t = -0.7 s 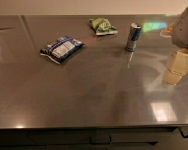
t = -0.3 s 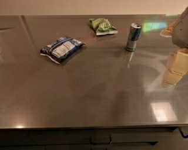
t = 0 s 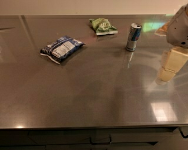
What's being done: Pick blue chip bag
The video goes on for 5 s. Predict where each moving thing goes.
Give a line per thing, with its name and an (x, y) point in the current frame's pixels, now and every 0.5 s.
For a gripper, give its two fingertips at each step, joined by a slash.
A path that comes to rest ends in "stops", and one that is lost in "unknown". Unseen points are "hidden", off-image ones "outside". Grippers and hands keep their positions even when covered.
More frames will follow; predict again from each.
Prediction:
robot gripper: (160, 83)/(156, 33) (140, 78)/(137, 32) (121, 74)/(119, 31) (103, 70)/(103, 32) (87, 67)/(92, 33) (82, 63)/(88, 33) (77, 58)/(84, 33) (73, 56)/(80, 34) (70, 57)/(77, 36) (68, 57)/(74, 38) (67, 54)/(71, 40)

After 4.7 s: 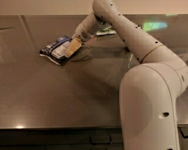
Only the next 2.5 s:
blue chip bag: (61, 50) (58, 51) (56, 52) (54, 52) (53, 46) (52, 41)
robot gripper: (67, 56)/(72, 38) (67, 53)/(70, 41) (67, 50)/(68, 43) (68, 45)/(67, 43) (67, 37)/(66, 34) (66, 30)/(65, 28)

